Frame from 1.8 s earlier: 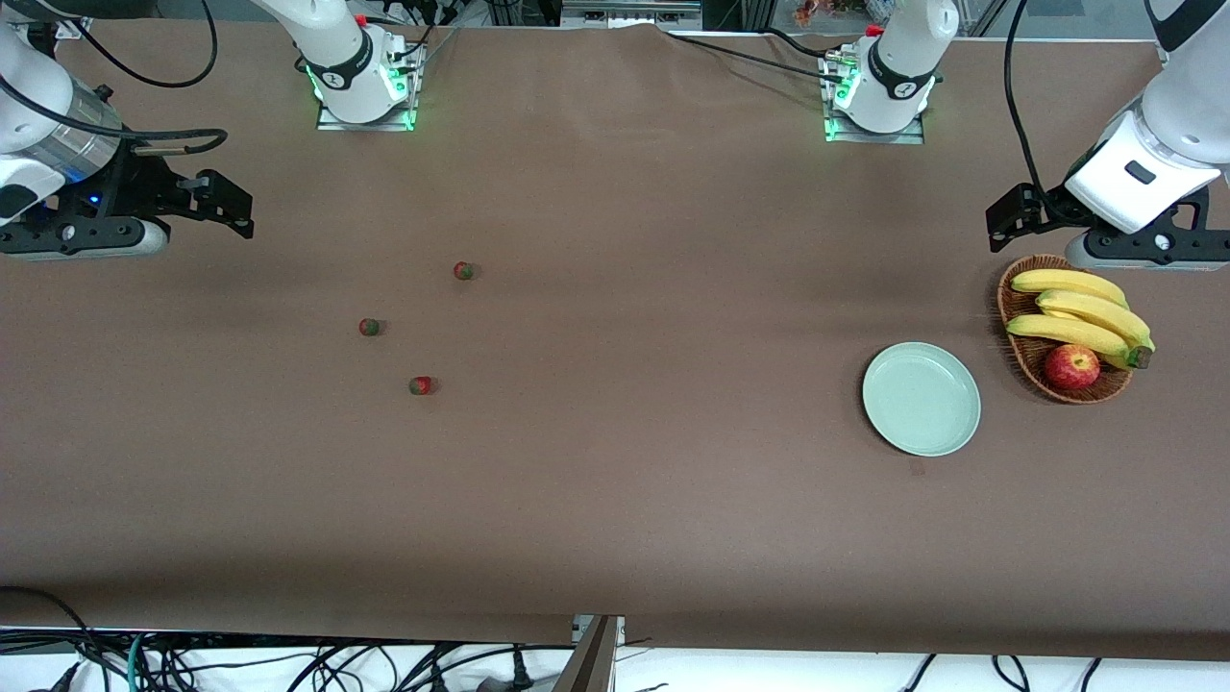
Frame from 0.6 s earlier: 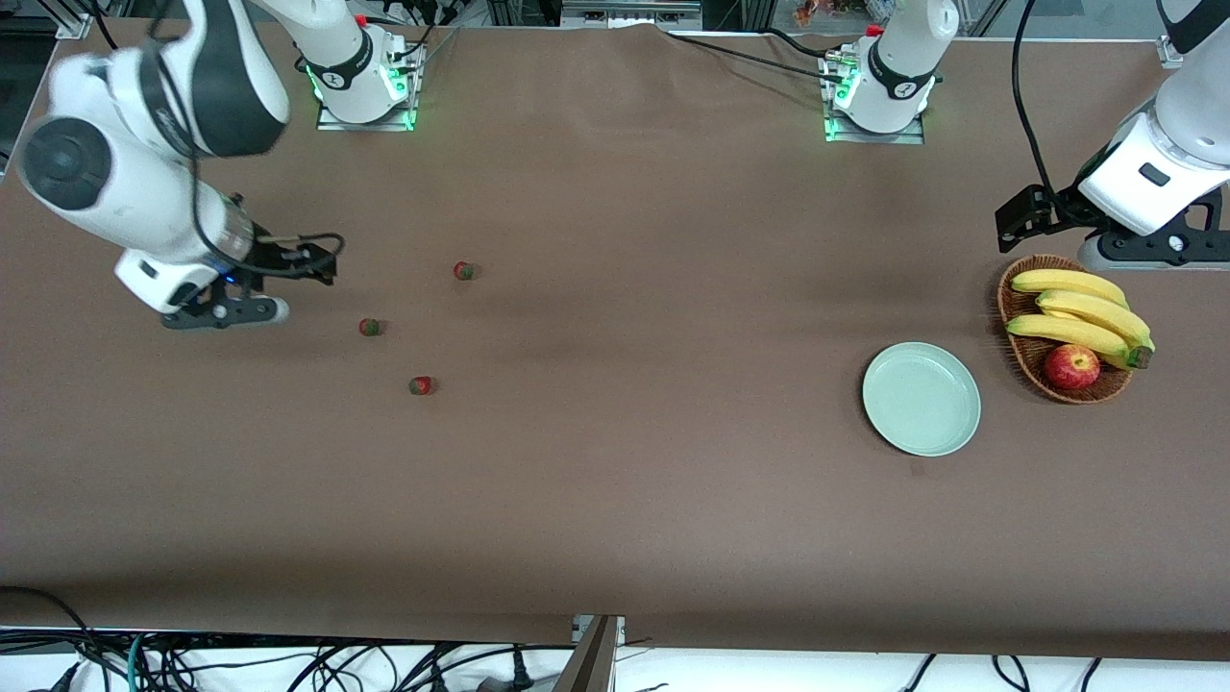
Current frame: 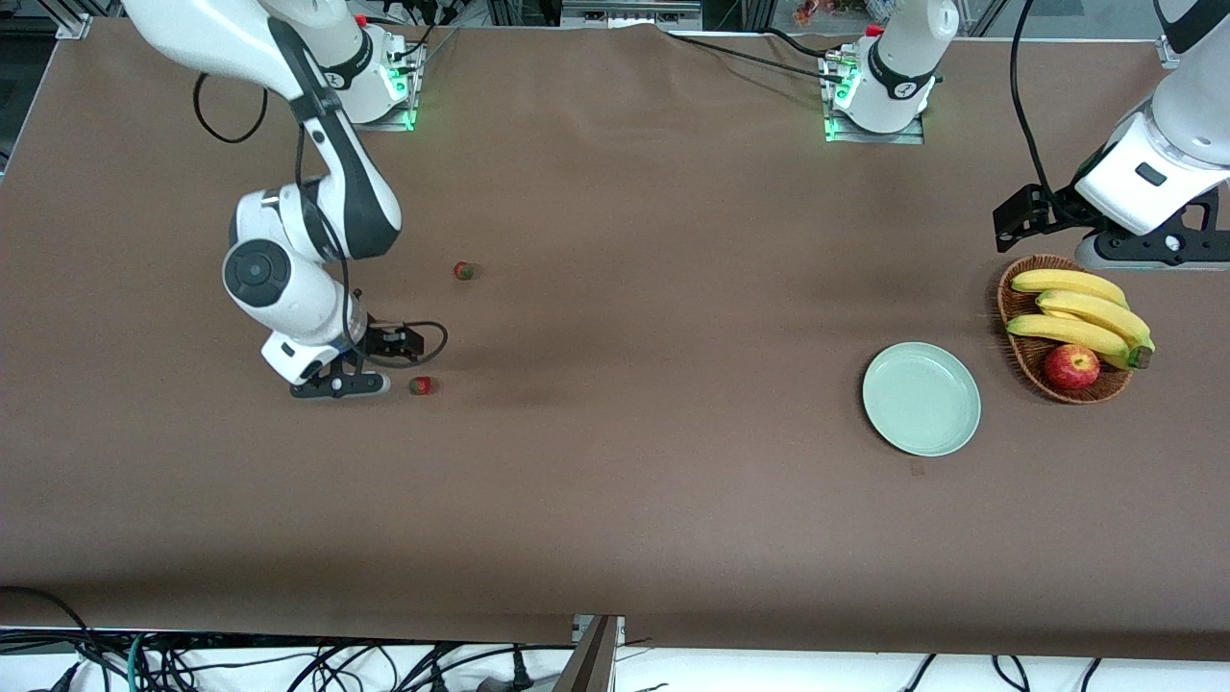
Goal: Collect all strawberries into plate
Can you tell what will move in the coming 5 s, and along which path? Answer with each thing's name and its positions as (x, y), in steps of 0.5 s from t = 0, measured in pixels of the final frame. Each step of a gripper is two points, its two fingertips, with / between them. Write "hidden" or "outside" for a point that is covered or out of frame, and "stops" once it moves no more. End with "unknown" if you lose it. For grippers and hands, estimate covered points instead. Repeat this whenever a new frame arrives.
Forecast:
red strawberry: (421, 384) hidden hidden hidden hidden hidden hidden hidden (725, 371) hidden hidden
robot's left gripper: (1000, 245)/(1079, 245) (1000, 245)/(1079, 245) (996, 244)/(1075, 245) (1003, 243)/(1081, 244) (1006, 244)/(1085, 243) (1007, 244)/(1085, 243) (1006, 244)/(1085, 243) (1001, 245)/(1079, 246) (891, 283)/(954, 292) (776, 333)/(830, 349) (717, 358)/(761, 383)
robot's right gripper: (357, 362)/(410, 358) (382, 390)/(430, 390) (402, 393)/(434, 393) (440, 394)/(457, 395) (560, 389)/(578, 392) (697, 346)/(714, 349) (709, 350)/(725, 353) (691, 348)/(731, 356) (578, 375)/(627, 382) (452, 343)/(499, 348) (431, 292)/(474, 299)

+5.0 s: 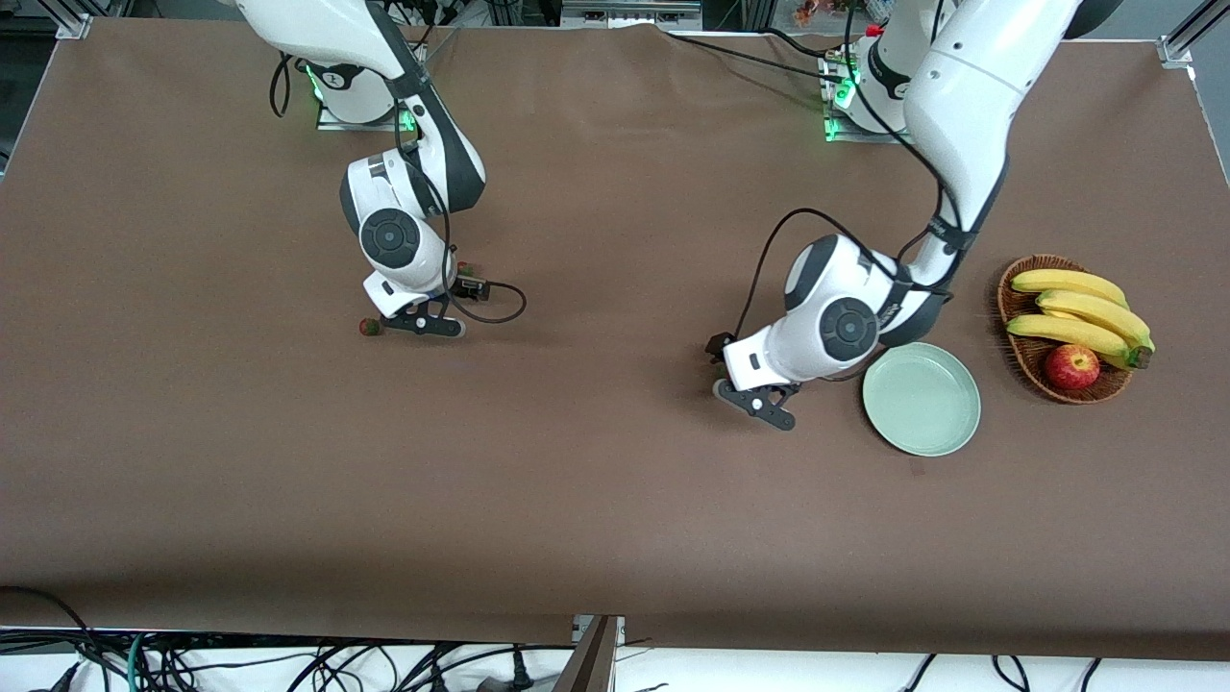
red strawberry: (463, 271) hidden hidden hidden hidden hidden hidden hidden (694, 336) stops
robot's left gripper: (713, 358)/(757, 382) (708, 356)/(744, 380) (728, 369)/(743, 381) (813, 344)/(829, 358) (926, 367)/(936, 384) (913, 371)/(924, 393) (915, 350)/(941, 396) (870, 328)/(905, 369) (822, 315)/(862, 352) (816, 314)/(858, 349) (773, 306)/(820, 334)
robot's right gripper: (431, 290)/(473, 297) (449, 273)/(489, 280) (455, 269)/(480, 273) (463, 278)/(480, 280) (510, 334)/(529, 337) (650, 334)/(667, 339) (685, 333)/(703, 340) (641, 339)/(682, 355) (490, 352)/(540, 360) (339, 353)/(389, 350) (333, 334)/(378, 332)

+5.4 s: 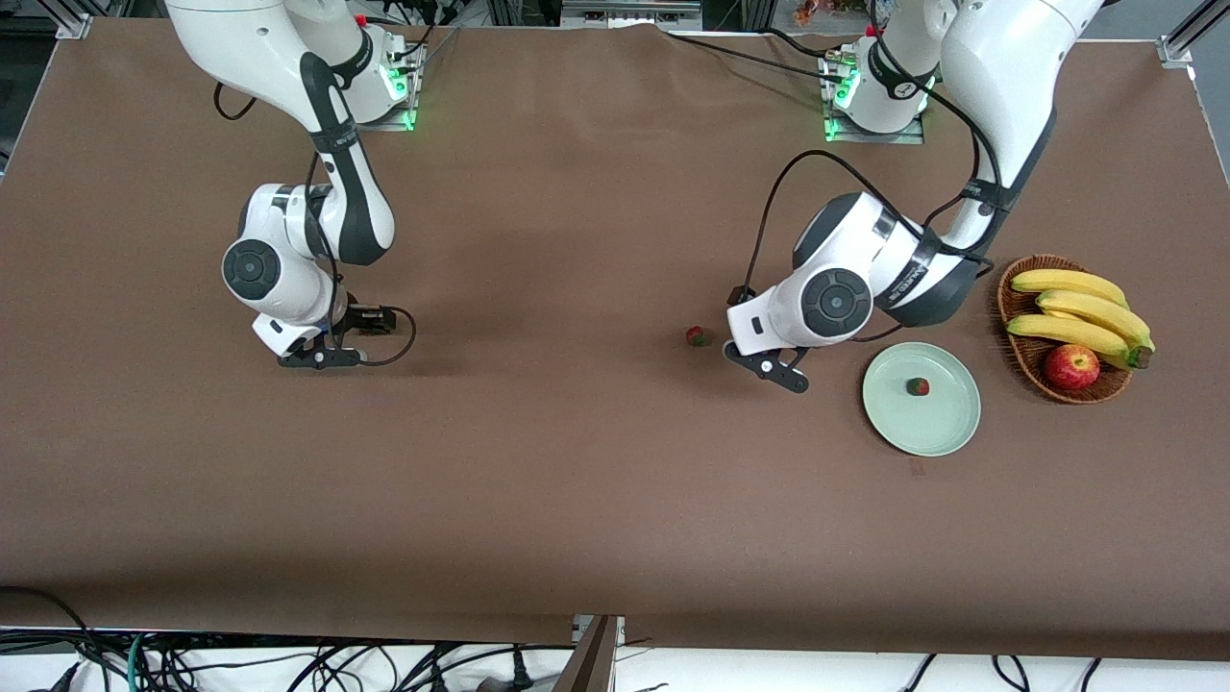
red strawberry: (694, 336) hidden hidden hidden hidden hidden hidden hidden hidden (880, 390) (880, 390)
robot's left gripper: (743, 306)/(792, 330) (694, 309)/(741, 329) (677, 321)/(721, 342) (677, 326)/(721, 347) (677, 328)/(714, 345) (689, 329)/(706, 337) (747, 329)/(763, 337) (875, 350)/(890, 362) (888, 373)/(900, 387) (878, 355)/(913, 389) (793, 333)/(837, 356)
robot's right gripper: (342, 329)/(384, 328) (349, 330)/(387, 330) (352, 330)/(385, 330) (361, 331)/(378, 331) (378, 351)/(397, 351) (437, 361)/(456, 362) (504, 366)/(522, 369) (621, 365)/(637, 371) (658, 351)/(680, 360) (622, 352)/(665, 374) (532, 338)/(587, 355)

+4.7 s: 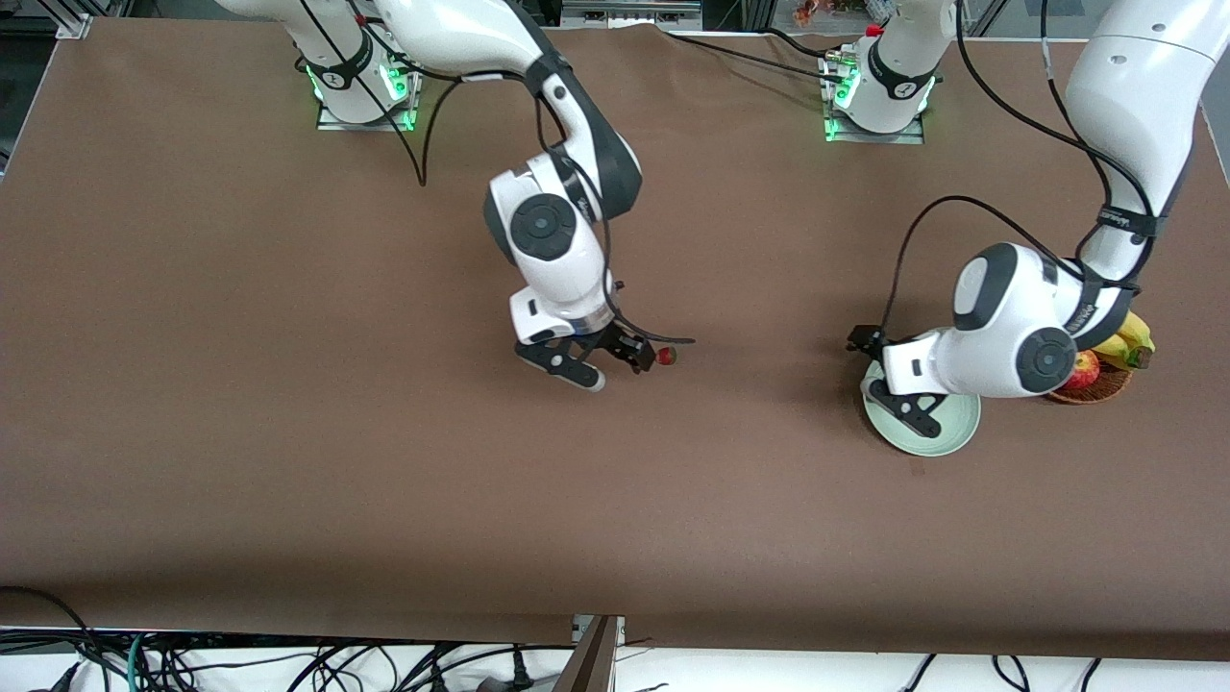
red strawberry: (665, 356) (665, 356) hidden hidden hidden hidden hidden hidden (917, 427) stops
robot's left gripper: (848, 344)/(888, 374) (714, 323)/(763, 336) (651, 326)/(699, 331) (650, 344)/(690, 348) (657, 350)/(679, 352) (688, 366)/(706, 367) (854, 396)/(872, 403) (909, 412)/(928, 424) (921, 401)/(973, 430) (988, 341)/(1063, 357) unknown
robot's right gripper: (586, 346)/(634, 368) (466, 326)/(526, 338) (316, 283)/(384, 287) (225, 247)/(295, 246) (169, 248)/(239, 246) (167, 251)/(240, 247) (146, 253)/(223, 249) (130, 255)/(207, 253) (137, 256)/(214, 253) (146, 256)/(223, 252) unknown

